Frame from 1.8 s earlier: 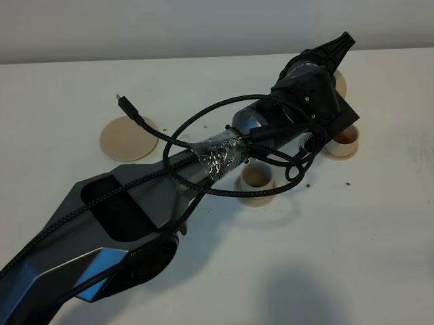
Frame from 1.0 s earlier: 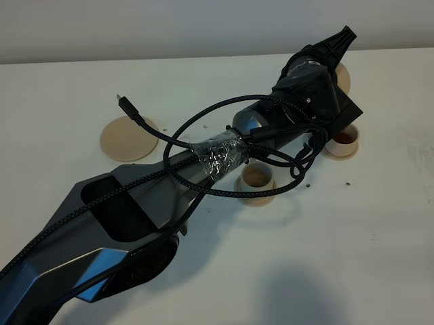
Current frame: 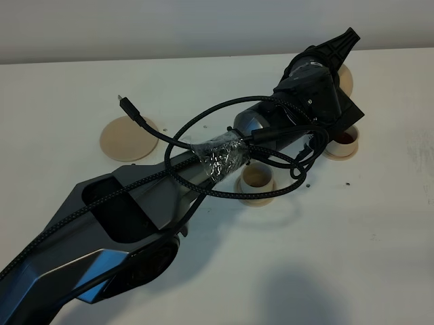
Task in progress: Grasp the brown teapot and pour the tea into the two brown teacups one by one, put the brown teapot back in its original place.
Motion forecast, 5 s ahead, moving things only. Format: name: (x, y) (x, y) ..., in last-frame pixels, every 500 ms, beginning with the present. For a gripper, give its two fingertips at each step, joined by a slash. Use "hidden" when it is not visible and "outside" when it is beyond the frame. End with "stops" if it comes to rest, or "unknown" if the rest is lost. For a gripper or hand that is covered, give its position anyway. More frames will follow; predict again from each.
black robot gripper: (309, 69)/(304, 73) (309, 69)/(305, 73) (310, 68)/(306, 72) (311, 67)/(307, 71) (313, 66)/(309, 70) (317, 64)/(312, 67) (317, 63)/(312, 67) (317, 64)/(312, 67) (314, 66)/(309, 70) (309, 72)/(304, 76) (301, 77)/(297, 82)

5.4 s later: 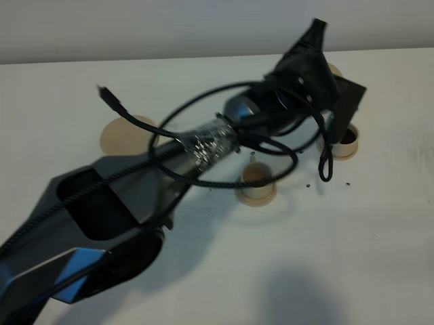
brown teapot: (317, 84) (283, 99) (280, 99) (265, 78) (261, 73) (228, 90) (211, 121) (211, 130) (219, 133) (221, 132) (227, 130)
black robot gripper: (292, 79)/(290, 85) (256, 100)/(258, 105) (252, 100)/(254, 105) (235, 78)/(237, 84) (230, 73)/(232, 79) (197, 89)/(198, 94) (181, 118)/(180, 123) (182, 126)/(181, 131) (190, 125)/(189, 130) (193, 123)/(191, 128) (201, 117)/(198, 122)

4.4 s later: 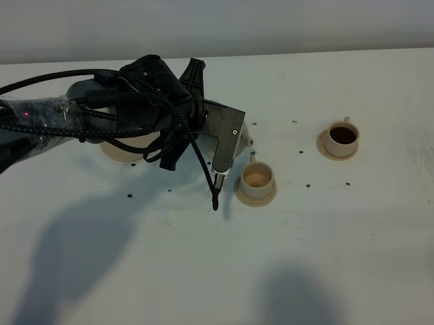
brown teapot: (220, 132) (225, 130) (231, 128) (231, 133) (235, 134) (240, 132) (245, 130) (244, 128) (245, 126) (247, 125) (252, 124)
black robot gripper: (191, 124)/(190, 129) (199, 118)/(197, 124) (207, 113)/(204, 118) (209, 116)/(205, 120) (215, 115)/(211, 118) (224, 110)/(219, 114) (232, 106)/(227, 109) (233, 102)/(228, 105) (235, 100)/(229, 102) (238, 98)/(233, 100) (244, 97)/(239, 99)

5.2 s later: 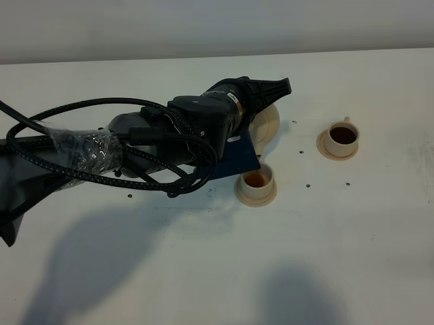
brown teapot: (254, 124) (258, 124) (260, 125) (262, 125) (264, 125) (262, 124) (260, 121) (259, 119) stops
black robot gripper: (246, 96)/(241, 98) (252, 96)/(247, 97) (255, 96)/(250, 97) (257, 96)/(252, 97) (259, 96)/(254, 97) (258, 95)/(253, 96) (257, 92)/(252, 93) (257, 90)/(252, 91) stops

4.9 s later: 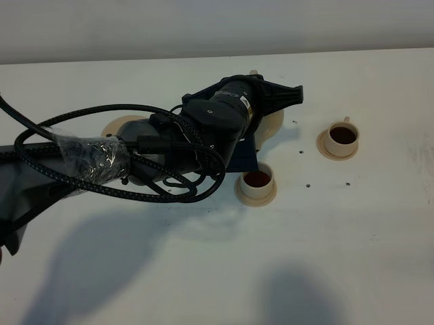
brown teapot: (258, 116) (261, 120) (263, 124) (263, 122) (263, 122) (262, 126) (255, 131) (243, 129) (232, 127) (232, 134) (202, 122)
black robot gripper: (257, 86)/(252, 87) (260, 90)/(254, 91) (262, 94)/(257, 95) (263, 93)/(257, 93) (264, 93)/(258, 93) (260, 96)/(255, 97) (247, 104)/(241, 106) (226, 115)/(224, 118) (206, 126)/(206, 131) (203, 136)/(204, 141) (174, 126)/(175, 131)

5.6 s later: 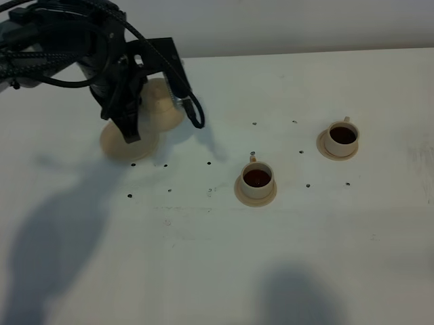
brown teapot: (158, 104) (140, 121) (134, 124) (131, 124) (127, 123) (125, 126) stops
black robot gripper: (130, 110)/(132, 115) (115, 126)/(117, 131) (109, 129)/(111, 135) (105, 129)/(108, 135) (102, 129)/(104, 135) (101, 131)/(103, 137) (100, 134)/(102, 140) (101, 134)/(103, 140) (100, 132)/(104, 143) (94, 124)/(105, 145) (91, 121)/(103, 144)

